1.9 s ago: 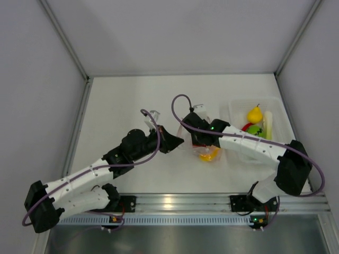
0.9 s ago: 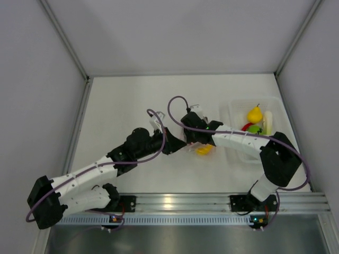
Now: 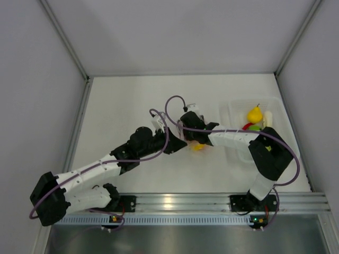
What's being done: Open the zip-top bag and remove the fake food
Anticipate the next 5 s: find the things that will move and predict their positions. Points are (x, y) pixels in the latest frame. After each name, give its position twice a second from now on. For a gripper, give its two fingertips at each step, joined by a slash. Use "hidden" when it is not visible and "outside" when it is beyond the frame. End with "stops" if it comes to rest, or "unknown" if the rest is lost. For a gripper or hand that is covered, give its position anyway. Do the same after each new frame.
clear zip-top bag: (194, 137) (190, 133) (185, 130) (185, 130) (192, 132) (191, 127) (196, 128) (200, 130) (202, 131) stops
red bell pepper: (190, 132) (184, 130) (179, 128) (178, 128) (188, 130) (193, 128) (196, 129) hidden hidden hidden hidden
orange-yellow mango: (200, 144) (196, 140) (193, 137) (192, 137) (198, 141) hidden (211, 134) hidden hidden hidden hidden
robot's left gripper: (187, 144)/(187, 144) (188, 143)/(188, 143) (186, 140)/(186, 140) (185, 142)/(185, 142) (185, 141)/(185, 141) (189, 144)/(189, 144) (185, 140)/(185, 140) (183, 137)/(183, 137) (187, 137)/(187, 137) (193, 141)/(193, 141) (196, 141)/(196, 141)
robot's right gripper: (183, 135)/(196, 132) (178, 131)/(191, 128) (171, 130)/(183, 126) (171, 128)/(183, 125) (180, 132)/(193, 129) (185, 129)/(199, 126) (189, 132)/(203, 130) (188, 137)/(202, 134) (191, 133)/(206, 131) (194, 129)/(208, 128) (192, 125)/(206, 125)

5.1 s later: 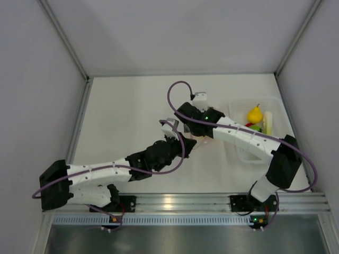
red bell pepper: hidden hidden hidden hidden hidden (193, 127) (192, 127) (193, 122) stops
robot's left gripper: (195, 141)/(195, 141) (184, 137)/(184, 137) (183, 135)/(183, 135) (185, 134)/(185, 134) (184, 133)/(184, 133) (186, 135)/(186, 135) (186, 135)/(186, 135) (188, 137)/(188, 137) (189, 136)/(189, 136) (195, 138)/(195, 138) (191, 139)/(191, 139)
robot's right gripper: (192, 125)/(207, 125) (202, 128)/(217, 128) (198, 132)/(212, 131) (188, 133)/(203, 130) (188, 133)/(202, 130) (186, 129)/(202, 128) (184, 130)/(199, 129) (186, 126)/(200, 128) (184, 124)/(199, 126) (187, 124)/(201, 127) (187, 126)/(201, 129)

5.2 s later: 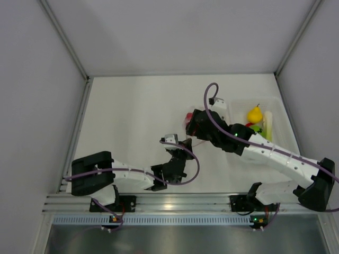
clear zip-top bag: (205, 125) (200, 125) (196, 123) (195, 123) (195, 123) (196, 126) (196, 129) (192, 130) (192, 129) stops
red bell pepper: (194, 123) (190, 127) (186, 131) (184, 135) (182, 137) (180, 138) (176, 140) (173, 143) (185, 133) (220, 121) (249, 112)
orange-yellow mango: hidden hidden (199, 121) (198, 121) (198, 123) hidden hidden hidden (198, 131) stops
robot's left gripper: (190, 139)/(190, 139) (187, 139)/(187, 139) (182, 137)/(182, 137) (179, 137)/(180, 137) (178, 136)/(178, 136) (176, 135)/(176, 135) (178, 135)/(178, 135) (175, 132)/(175, 132) (172, 130)/(172, 130) (173, 130)/(173, 130) (175, 128)/(175, 128)
robot's right gripper: (188, 127)/(202, 130) (185, 131)/(199, 134) (183, 137)/(196, 137) (182, 140)/(195, 139) (182, 143)/(194, 139) (182, 145)/(192, 140) (177, 145)/(183, 141) (175, 154)/(178, 149) (181, 137)/(188, 132) (220, 109)/(234, 110) (244, 113)/(258, 118)

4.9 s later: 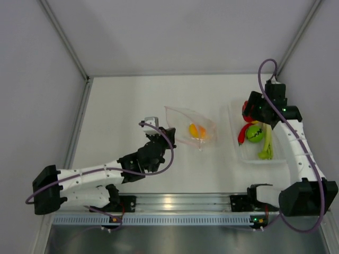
clear zip-top bag: (193, 127) (196, 129) (198, 130) (198, 127) (202, 131) (200, 134) (195, 138) (197, 145) (197, 146) (193, 147) (189, 147)
red bell pepper: (250, 111) (245, 119) (243, 122) (242, 121) (242, 121) hidden (242, 120) hidden hidden hidden hidden
orange-yellow mango: (198, 131) (197, 134) (197, 137) (187, 144) (187, 144) (186, 145) (185, 145) (184, 155) (185, 155) (182, 155) (177, 154)
robot's left gripper: (174, 128)/(174, 128) (180, 127)/(180, 127) (182, 126)/(182, 126) (188, 116)/(188, 116) (197, 121)/(197, 121) (195, 122)/(195, 122) (194, 125)/(194, 125) (197, 117)/(197, 117) (196, 119)/(196, 119) (195, 126)/(195, 126) (189, 133)/(189, 133)
robot's right gripper: (245, 113)/(259, 118) (239, 118)/(253, 123) (241, 113)/(260, 118) (224, 104)/(236, 106) (212, 110)/(213, 110) (202, 124)/(202, 124) (197, 131)/(197, 131) (204, 132)/(204, 132) (205, 143)/(205, 143) (207, 149)/(207, 149) (195, 146)/(195, 146)

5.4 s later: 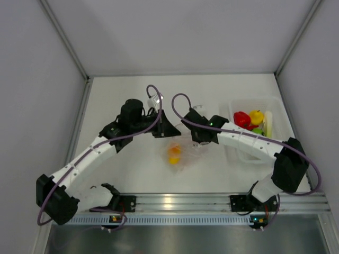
clear zip-top bag: (185, 147) (191, 146) (200, 146) (198, 149) (199, 151) (195, 152) (191, 153) (188, 153) (182, 151) (174, 148) (167, 146)
orange-yellow mango: (174, 154) (182, 155) (196, 156) (198, 156) (200, 151) (194, 159) (193, 159) (187, 156) hidden hidden hidden
robot's left gripper: (180, 133)/(180, 133) (172, 134)/(172, 134) (173, 138)/(173, 138) (173, 140)/(173, 140) (178, 141)/(178, 141) (176, 138)/(176, 138) (176, 140)/(176, 140) (176, 144)/(176, 144) (176, 146)/(176, 146) (177, 150)/(177, 150) (178, 151)/(178, 151)
robot's right gripper: (199, 141)/(199, 141) (204, 136)/(204, 136) (206, 132)/(206, 132) (200, 138)/(200, 138) (193, 140)/(193, 140) (200, 149)/(200, 149) (196, 154)/(197, 154) (189, 158)/(192, 156) (178, 155)/(186, 152) (171, 155)/(181, 149) (165, 155)/(176, 148)

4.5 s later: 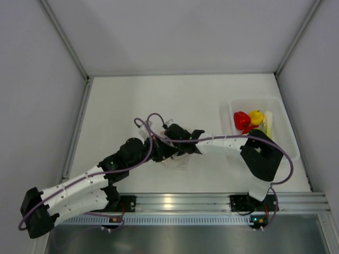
clear zip-top bag: (174, 148) (166, 146) (161, 143) (175, 144) (195, 150) (195, 149) (190, 145) (185, 140) (178, 139) (173, 138) (170, 138)
orange-yellow mango: hidden hidden (147, 142) (165, 142) (195, 145) hidden hidden (176, 132) (166, 133) (161, 134) (156, 136)
robot's left gripper: (178, 150)/(178, 150) (178, 151)/(178, 151) (178, 152)/(178, 152) (179, 155)/(179, 155) (178, 149)/(178, 149) (180, 149)/(180, 149) (181, 151)/(181, 151) (181, 152)/(181, 152) (181, 154)/(181, 154) stops
robot's right gripper: (171, 155)/(181, 149) (164, 155)/(175, 148) (157, 149)/(166, 143) (176, 148)/(184, 144) (198, 150)/(208, 147) (199, 153)/(209, 147) (190, 145)/(200, 139) (183, 143)/(193, 138) (175, 142)/(185, 137) (169, 143)/(178, 137) (164, 141)/(171, 136)

